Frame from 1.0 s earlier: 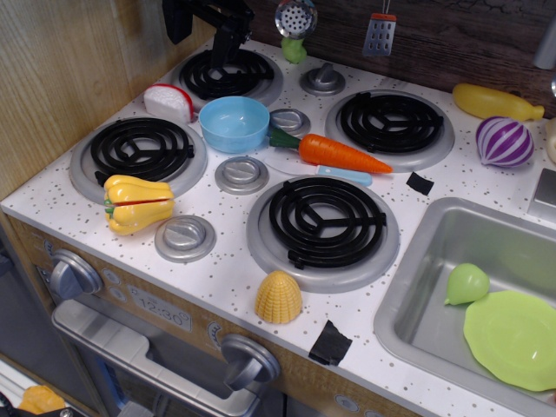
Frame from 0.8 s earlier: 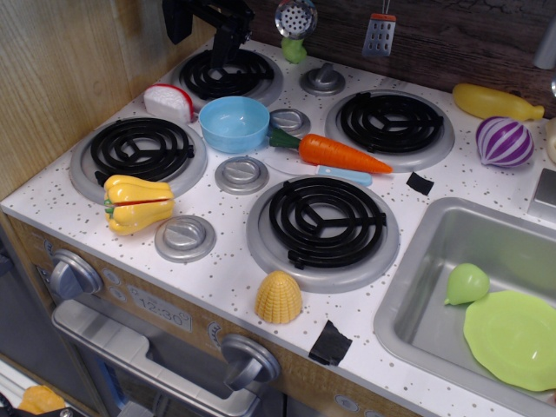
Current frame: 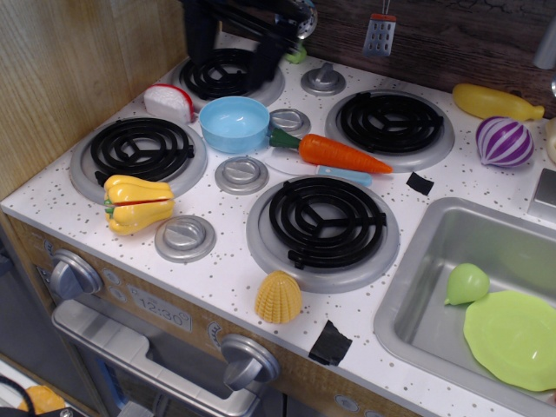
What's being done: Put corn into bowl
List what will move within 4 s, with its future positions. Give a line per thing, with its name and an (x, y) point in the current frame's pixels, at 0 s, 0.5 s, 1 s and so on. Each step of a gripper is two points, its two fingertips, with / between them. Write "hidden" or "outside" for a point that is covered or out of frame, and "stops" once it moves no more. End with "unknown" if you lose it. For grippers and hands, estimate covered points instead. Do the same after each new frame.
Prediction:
yellow toy corn: (278, 298) (278, 298) (278, 298) (274, 298) (270, 297) (264, 295) (235, 193) (230, 100) (215, 113)
black robot gripper: (198, 63)/(253, 87) (239, 153)/(306, 183) (242, 241)/(312, 271) (237, 269)/(305, 293) (232, 298)/(298, 315) (234, 303)/(289, 318) (207, 198)/(258, 216) (205, 110)/(247, 124) (194, 83)/(238, 105)

